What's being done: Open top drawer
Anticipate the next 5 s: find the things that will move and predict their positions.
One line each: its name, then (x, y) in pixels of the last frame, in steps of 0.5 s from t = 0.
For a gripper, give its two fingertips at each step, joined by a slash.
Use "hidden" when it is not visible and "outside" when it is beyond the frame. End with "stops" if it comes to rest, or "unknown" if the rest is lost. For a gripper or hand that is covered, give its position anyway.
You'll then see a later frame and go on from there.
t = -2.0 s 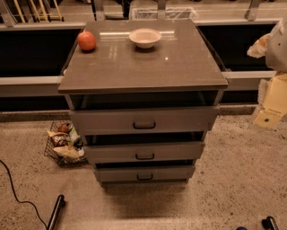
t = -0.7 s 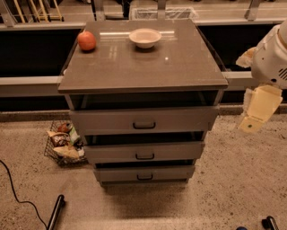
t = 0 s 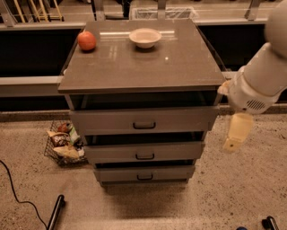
grey top drawer: (144, 113) (144, 113) (144, 113) (144, 113) (144, 113) (144, 113) (144, 113) (144, 113) (144, 113) (144, 116) (144, 120)
robot gripper with yellow fingers: (218, 91)/(226, 150) (208, 109)/(216, 161) (200, 114)/(207, 160) (196, 113)/(204, 159) (187, 107)/(197, 153) (180, 102)/(191, 147) (173, 100)/(184, 143) (169, 101)/(180, 143) (168, 104)/(175, 138) (168, 110)/(171, 135) (167, 119)/(170, 135)

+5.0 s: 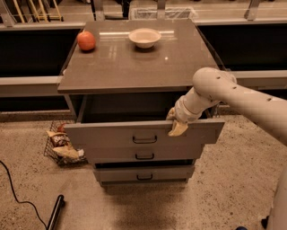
grey top drawer: (144, 120) (144, 120) (144, 119) (144, 119) (144, 119) (144, 119) (144, 119) (145, 121) (145, 128) (146, 134) (146, 133)
robot gripper with yellow fingers: (167, 119)/(170, 135) (166, 118)/(169, 134) (166, 118)/(169, 134) (166, 116)/(170, 137) (164, 108)/(174, 145) (162, 112)/(176, 150) (161, 115)/(179, 156) (160, 122)/(174, 156) (162, 135)/(171, 157) (164, 144)/(170, 158) (163, 143)/(170, 157)

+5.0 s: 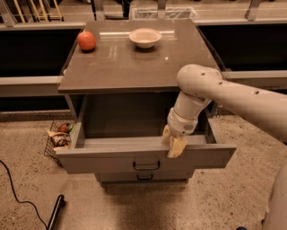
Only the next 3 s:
grey top drawer: (146, 133) (146, 133) (146, 133) (146, 133) (146, 133) (146, 135) (147, 141)
robot gripper with yellow fingers: (163, 143)/(170, 157) (163, 143)/(170, 157) (165, 140)/(177, 164) (167, 135)/(188, 174) (172, 142)/(190, 182) (173, 148)/(185, 179) (175, 159)/(191, 185)

